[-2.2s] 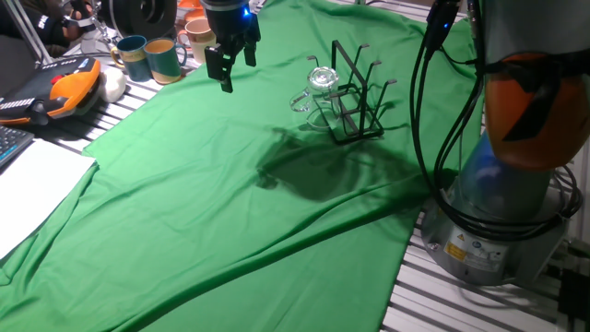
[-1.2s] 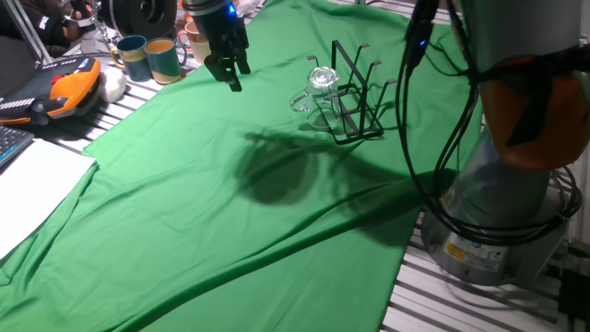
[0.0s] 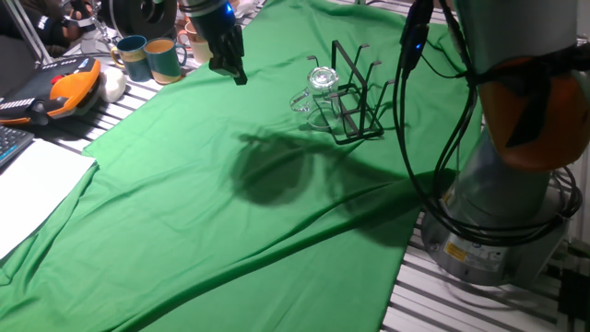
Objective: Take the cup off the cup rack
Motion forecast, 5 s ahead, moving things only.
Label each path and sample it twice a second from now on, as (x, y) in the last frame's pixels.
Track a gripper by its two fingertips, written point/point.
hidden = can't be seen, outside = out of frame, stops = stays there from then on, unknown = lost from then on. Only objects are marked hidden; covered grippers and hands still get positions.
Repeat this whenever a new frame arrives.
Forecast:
gripper: (242, 81)/(242, 81) (242, 81)/(242, 81) (242, 81)/(242, 81) (241, 81)/(241, 81) (244, 79)/(244, 79) (263, 75)/(264, 72) (282, 77)/(283, 69) (279, 83)/(280, 75) (282, 86)/(282, 78) (281, 84)/(282, 79) (286, 90)/(287, 82)

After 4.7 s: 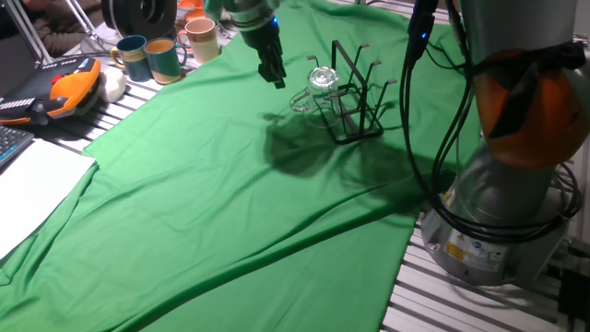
clear glass mug: (319, 98) (319, 98) (319, 98) (319, 98) (316, 95) (308, 84) (308, 69) (310, 60) (310, 60) (310, 60) (305, 57)
gripper: (281, 85)/(282, 77) (287, 92)/(288, 83) (293, 95)/(293, 87) (299, 101)/(299, 92) (299, 99)/(299, 94) (285, 85)/(286, 80) (286, 69)/(288, 64) (288, 59)/(289, 54) stops

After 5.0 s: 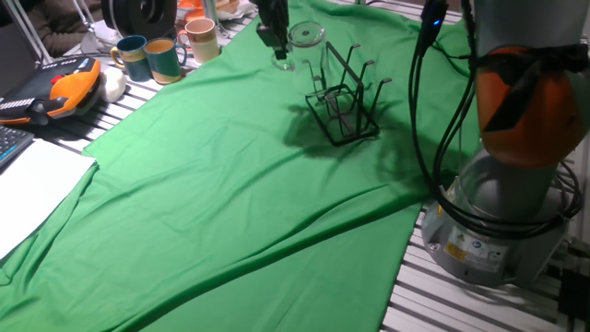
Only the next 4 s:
clear glass mug: (305, 57) (291, 83) (278, 108) (266, 129) (263, 135) (262, 140) stops
gripper: (282, 57)/(284, 52) (269, 75)/(273, 70) (252, 105)/(257, 100) (244, 115)/(250, 111) (242, 119)/(248, 116) (240, 123)/(250, 117) (242, 114)/(251, 108) (262, 97)/(264, 95) (273, 78)/(273, 78)

